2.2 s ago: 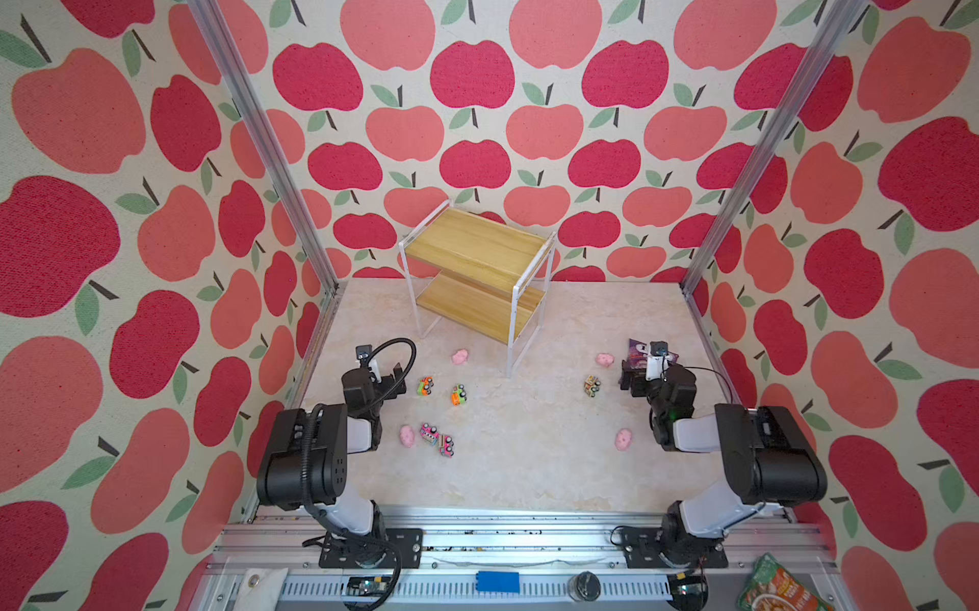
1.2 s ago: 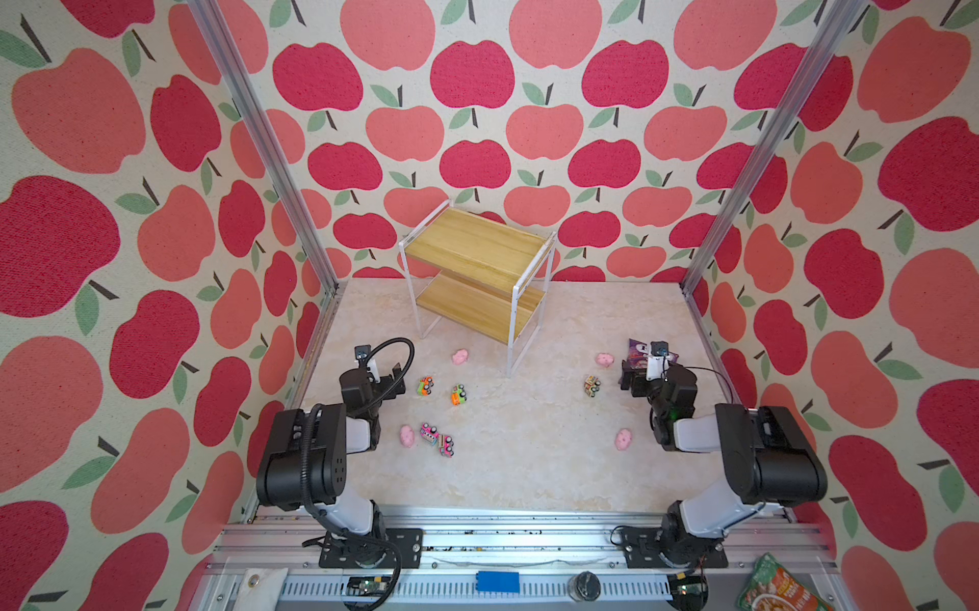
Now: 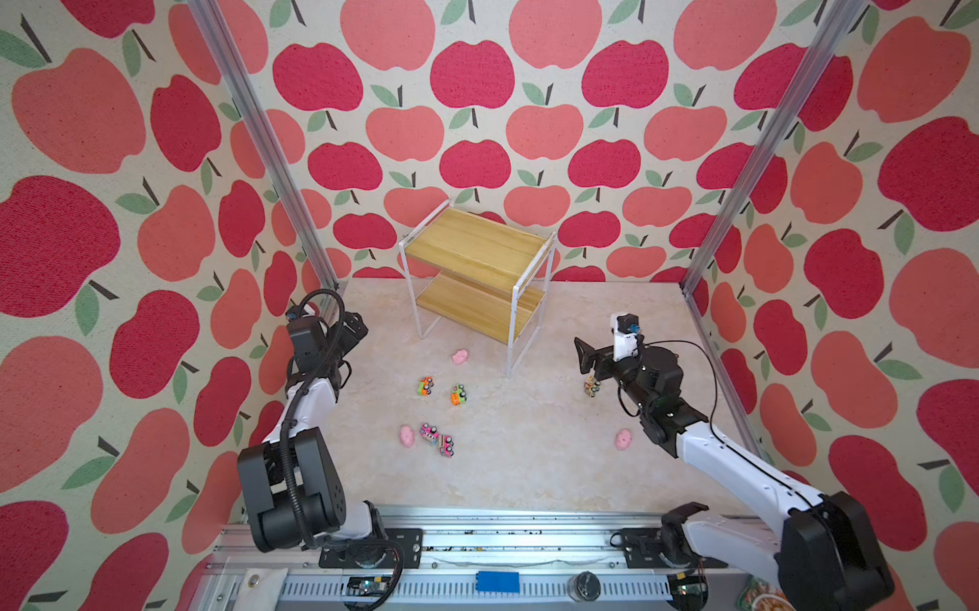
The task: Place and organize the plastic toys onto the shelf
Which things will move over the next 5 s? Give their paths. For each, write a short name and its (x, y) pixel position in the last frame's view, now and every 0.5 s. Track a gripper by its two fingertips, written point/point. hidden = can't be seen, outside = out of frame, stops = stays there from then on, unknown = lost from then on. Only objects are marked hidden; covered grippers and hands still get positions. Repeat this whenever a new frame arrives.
wooden shelf with white frame: (477, 276) (477, 276) (484, 273) (491, 270) (506, 264) stops
robot's left gripper: (333, 340)/(359, 316) (355, 316)/(369, 292) (374, 309)/(387, 287) (381, 309)/(396, 289) (379, 319)/(399, 300) (383, 337)/(411, 322) (381, 376)/(413, 359) (375, 404)/(406, 382) (354, 418)/(383, 388) (347, 418)/(375, 386) (346, 417)/(374, 386)
robot's right gripper: (578, 338)/(614, 330) (520, 346)/(548, 330) (504, 331)/(531, 316) (529, 312)/(555, 301) (552, 291)/(578, 283) (561, 290)/(588, 283) (574, 302)/(603, 294) (504, 385)/(531, 363) (412, 442)/(433, 410) (402, 447)/(420, 417) (401, 441)/(414, 421)

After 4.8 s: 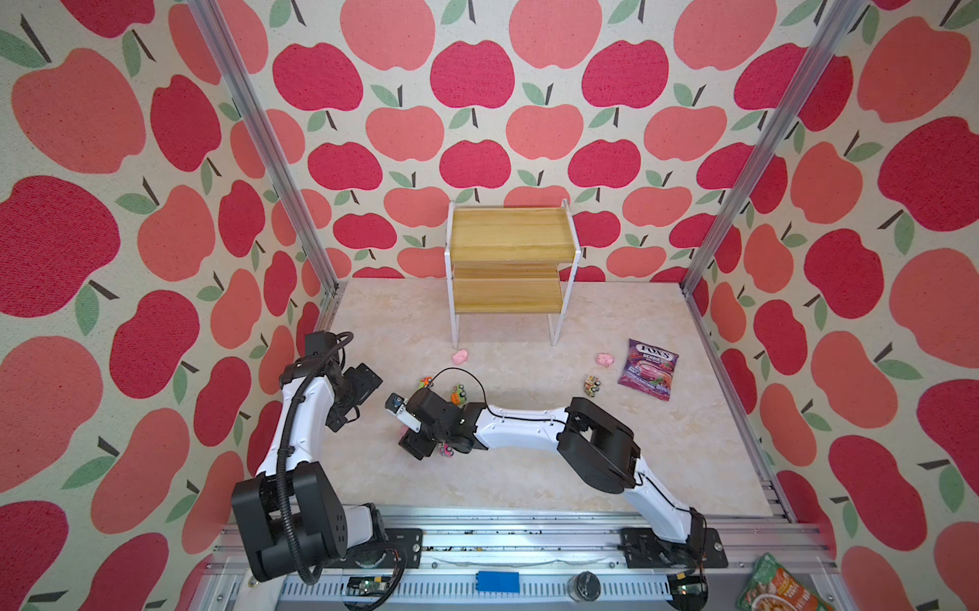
pink toy pig: (407, 435) hidden (488, 414) hidden hidden (514, 435) hidden (516, 415) hidden hidden hidden
robot's left gripper: (347, 418)/(375, 386) (345, 417)/(373, 384) (345, 413)/(373, 382) (394, 402)/(429, 385) (403, 393)/(440, 381) (410, 403)/(448, 395) (413, 401)/(450, 393) (413, 399)/(450, 391) (409, 398)/(446, 389) stops
robot's right gripper: (401, 443)/(416, 418) (401, 438)/(409, 424) (437, 407)/(447, 395) (503, 435)/(515, 425) (500, 429)/(522, 413) (509, 439)/(526, 435) (505, 434)/(516, 434) (517, 421)/(522, 421) (541, 415)/(546, 413) (521, 424)/(535, 416) (494, 422)/(512, 412)

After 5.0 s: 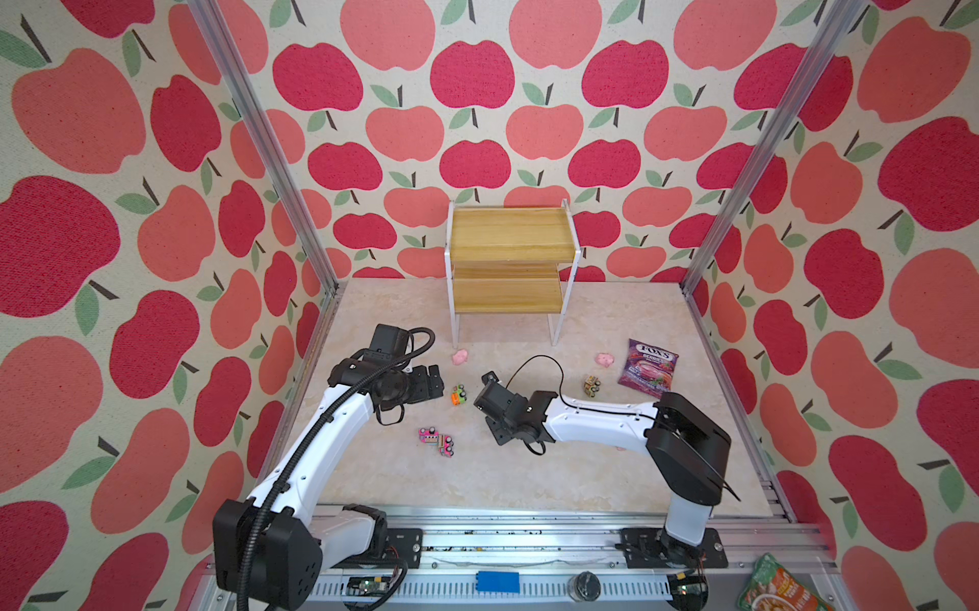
robot's right gripper: (495, 424)/(513, 414) (496, 418)/(517, 408) (498, 429)/(514, 421) (505, 429)/(517, 418) (510, 432)/(527, 414) (520, 419)/(540, 405) (509, 394)/(532, 384) (500, 395)/(526, 386) (500, 413)/(521, 409) (500, 408)/(511, 406) (485, 374)/(492, 372)

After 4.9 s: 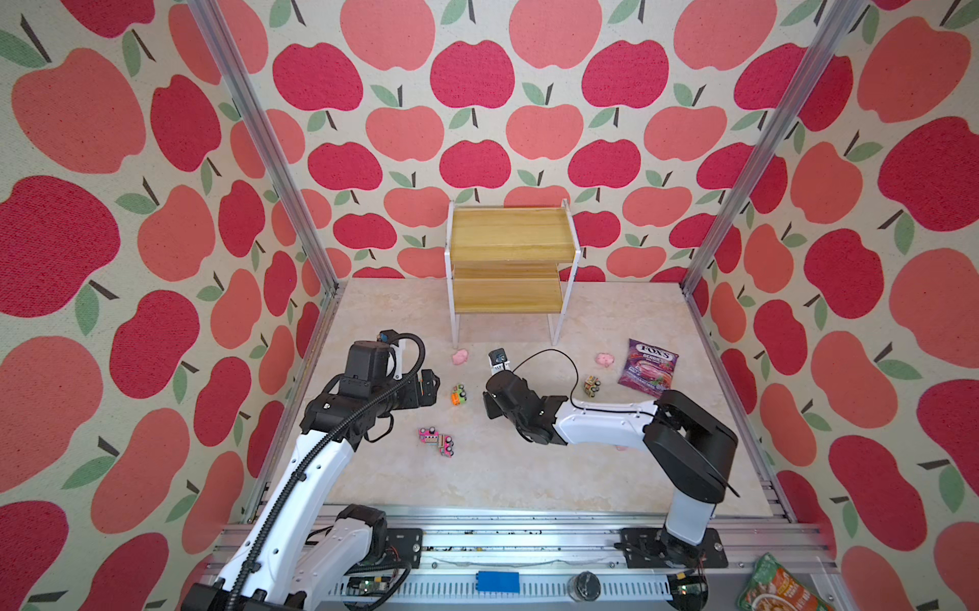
pink toy pig: hidden (479, 309) (468, 295) stops
robot's left gripper: (399, 385)/(438, 381) (383, 384)/(422, 375) (383, 384)/(422, 375) (384, 384)/(423, 375) (384, 384)/(423, 375) (384, 384)/(423, 375) (375, 383)/(414, 372) (372, 386)/(410, 373) (390, 361)/(415, 342) (404, 300)/(405, 299) (429, 276)/(430, 276)
robot's right gripper: (489, 385)/(497, 383) (477, 311)/(484, 309) (461, 293)/(467, 291) (458, 288)/(466, 286) (458, 290)/(469, 287) (455, 293)/(474, 288) (470, 312)/(497, 303) (498, 371)/(524, 359) (511, 385)/(534, 374) (509, 387)/(529, 375) (504, 392)/(521, 377)

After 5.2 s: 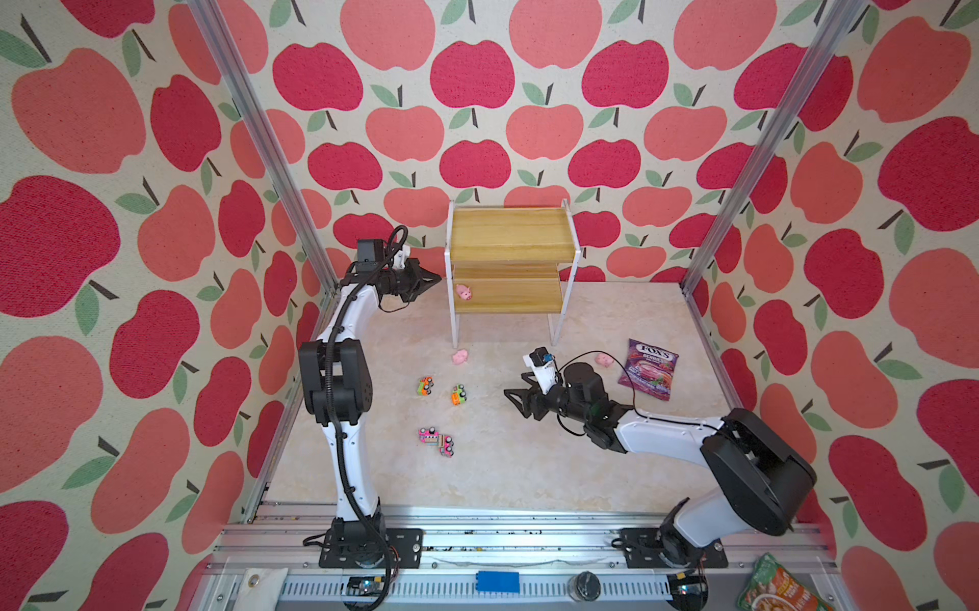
robot's left gripper: (440, 278)/(440, 277) (451, 284)/(452, 284) (458, 290)/(458, 289) (461, 286)/(461, 286) (467, 284)/(468, 283) (464, 277)/(464, 276) (410, 290)/(421, 274) (404, 332)/(431, 316) (444, 364)/(480, 365) (442, 361)/(479, 365) (432, 359)/(468, 360)
robot's right gripper: (505, 392)/(522, 377) (510, 387)/(526, 373) (512, 386)/(529, 373) (513, 386)/(529, 373) (513, 386)/(530, 372) (514, 386)/(533, 372) (521, 383)/(545, 371) (574, 393)/(605, 396) (608, 427)/(640, 440) (617, 434)/(637, 447) (601, 420)/(611, 424)

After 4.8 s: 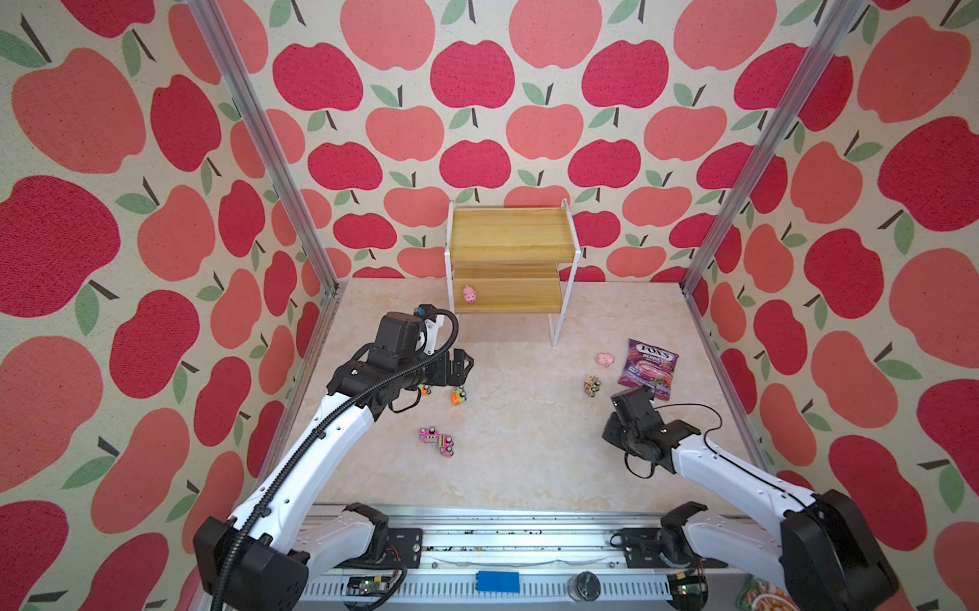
robot's right gripper: (610, 429)/(620, 435) (548, 410)/(559, 410) (508, 408)/(529, 405) (524, 400)/(539, 399) (519, 408)/(531, 406) (513, 411)/(520, 409) (530, 401)/(536, 398) (532, 400)/(539, 395) (515, 409)/(529, 399) (503, 413)/(520, 402) (531, 400)/(550, 398)

